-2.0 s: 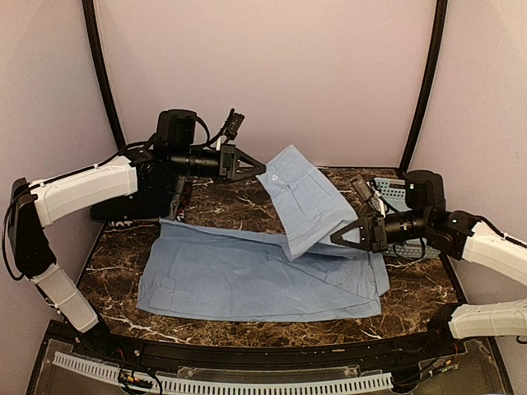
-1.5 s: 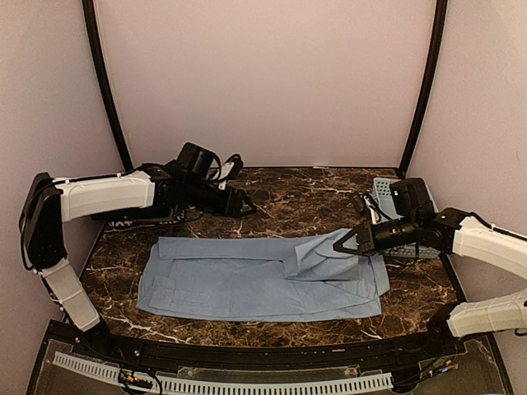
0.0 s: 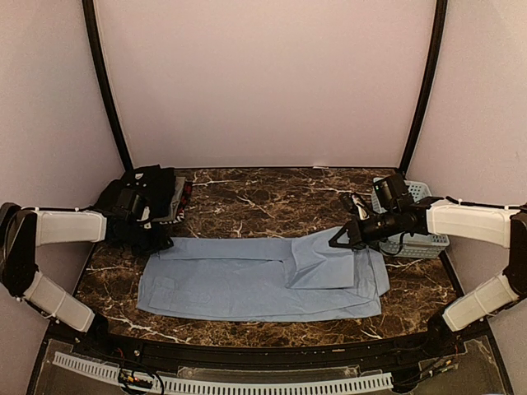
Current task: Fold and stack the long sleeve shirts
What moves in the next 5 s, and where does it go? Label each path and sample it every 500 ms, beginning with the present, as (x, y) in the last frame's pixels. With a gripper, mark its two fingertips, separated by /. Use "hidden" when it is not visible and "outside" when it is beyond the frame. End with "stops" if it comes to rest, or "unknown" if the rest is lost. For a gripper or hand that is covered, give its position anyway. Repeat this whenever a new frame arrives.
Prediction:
robot's left gripper: (158, 249)/(172, 243) (165, 248)/(170, 246) (162, 245)/(163, 244) (158, 243)/(158, 243) (159, 251)/(159, 251) (156, 259)/(159, 259) (150, 255)/(169, 251) (161, 226)/(180, 220) (167, 223)/(185, 217) (169, 220)/(188, 213) (172, 222)/(191, 216)
robot's right gripper: (330, 243)/(331, 243) (330, 243)/(331, 243) (339, 237)/(340, 237) (350, 231)/(351, 231) (355, 229)/(356, 229) (350, 245)/(351, 245) (342, 257)/(344, 257) (342, 299)/(345, 299) (353, 275)/(371, 279) (366, 267)/(383, 270) (348, 266)/(369, 266)

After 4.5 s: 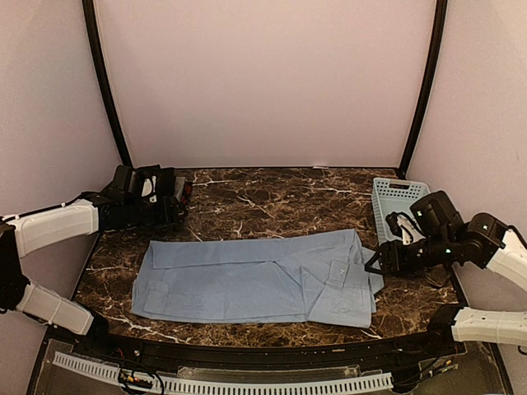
light blue long sleeve shirt: (259, 280) (259, 280) (259, 280) (259, 280) (259, 280) (259, 279) (261, 275) (260, 273) (261, 272) (264, 262) (263, 258)
robot's left gripper: (169, 219)/(188, 213) (171, 222)/(191, 216) (176, 225)/(195, 219) (178, 226)/(197, 221) (177, 227)/(199, 220) (192, 217)/(210, 208) (229, 199)/(237, 204) (270, 202)/(276, 215) (277, 210)/(277, 211) (272, 163)/(273, 163) (258, 154)/(259, 154)
robot's right gripper: (366, 268)/(383, 271) (348, 266)/(369, 266) (351, 267)/(368, 267) (355, 271)/(368, 271) (360, 269)/(360, 269) (348, 245)/(348, 245) (303, 212)/(304, 212) (283, 207)/(283, 206) (287, 201)/(290, 200) (317, 199)/(332, 197) (321, 214)/(339, 212)

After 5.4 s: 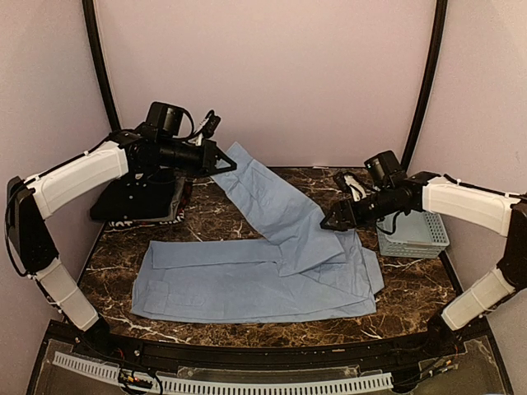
light blue long sleeve shirt: (260, 260) (259, 258) (259, 258) (258, 259) (257, 259) (255, 261) (253, 267) (255, 272) (255, 274) (253, 268) (253, 266)
robot's left gripper: (236, 168)/(237, 168) (228, 162)/(229, 161) (230, 161)/(230, 160) (224, 164)/(225, 163) (221, 160)/(221, 159) (221, 165)/(221, 164) (206, 185)/(207, 184) (193, 221)/(195, 220) (189, 228)/(190, 227) (205, 193)/(205, 192) (203, 181)/(203, 180)
robot's right gripper: (322, 225)/(340, 223) (320, 241)/(337, 238) (318, 256)/(325, 256) (324, 250)/(331, 251) (323, 247)/(332, 249) (321, 244)/(331, 246) (321, 243)/(332, 245) (322, 245)/(334, 246) (324, 244)/(336, 245) (324, 238)/(337, 239) (323, 239)/(336, 240)

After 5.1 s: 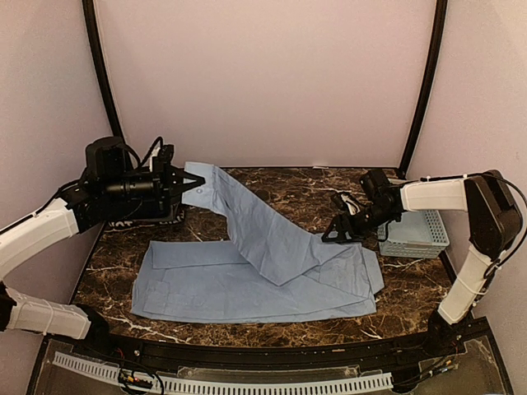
light blue long sleeve shirt: (253, 266) (254, 272) (258, 278) (258, 278) (258, 278) (257, 278) (256, 279) stops
robot's left gripper: (203, 183)/(203, 182) (192, 214)/(194, 211) (181, 244)/(187, 240) (196, 240)/(213, 238) (232, 252)/(250, 264) (227, 260)/(240, 269) (234, 267)/(234, 268) (229, 259)/(230, 259) (195, 231)/(195, 231) (173, 215)/(173, 214) (168, 236)/(168, 235)
robot's right gripper: (323, 239)/(336, 240) (323, 240)/(336, 241) (323, 241)/(336, 242) (299, 239)/(312, 237) (300, 238)/(315, 236) (301, 241)/(316, 239) (303, 246)/(318, 244) (303, 247)/(318, 245) (303, 247)/(318, 245) (303, 246)/(317, 244) (298, 243)/(312, 239)

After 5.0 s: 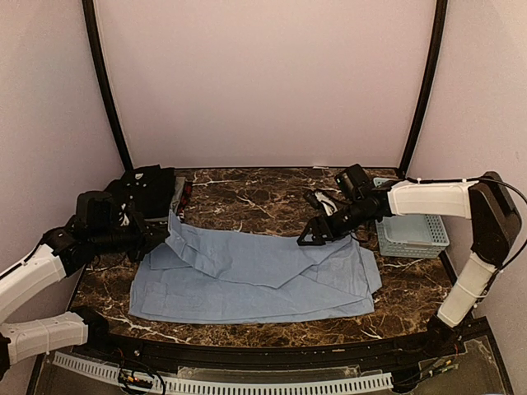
light blue long sleeve shirt: (253, 276) (254, 278) (254, 279) (255, 279) (255, 276) (251, 267) (251, 265) (251, 265) (259, 261) (278, 255) (283, 253)
robot's left gripper: (168, 234)/(168, 234) (161, 248)/(161, 248) (149, 249)/(151, 248) (161, 251)/(172, 246) (187, 263)/(201, 260) (191, 270)/(205, 268) (204, 274)/(219, 276) (203, 271)/(219, 275) (213, 281)/(228, 283) (260, 281)/(274, 285) (255, 265)/(274, 276)
robot's right gripper: (299, 243)/(313, 240) (298, 244)/(312, 240) (299, 246)/(313, 241) (298, 254)/(314, 249) (309, 266)/(328, 262) (297, 225)/(317, 219) (301, 209)/(321, 200) (309, 244)/(332, 239) (306, 229)/(328, 226) (302, 204)/(322, 196) (319, 192)/(342, 183)

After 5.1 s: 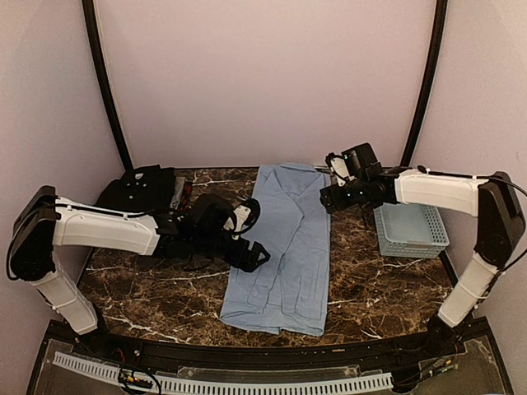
light blue long sleeve shirt: (282, 253) (282, 253) (282, 253) (282, 254) (287, 260) (289, 261) (290, 263) (291, 266) (291, 262) (288, 246) (287, 242)
robot's left gripper: (244, 245)/(269, 258) (222, 241)/(249, 254) (216, 249)/(242, 261) (216, 277)/(237, 292) (238, 300)/(250, 325) (241, 309)/(248, 339) (248, 320)/(249, 326) (251, 343)/(251, 344) (250, 287)/(251, 288) (256, 244)/(257, 244) (249, 235)/(257, 235)
robot's right gripper: (320, 201)/(345, 191) (300, 288)/(322, 266) (302, 336)/(319, 310) (308, 326)/(310, 322) (323, 330)/(323, 329) (329, 324)/(329, 324) (329, 325)/(329, 324) (330, 341)/(331, 340) (321, 293)/(322, 293) (327, 251)/(328, 251) (327, 243)/(337, 241)

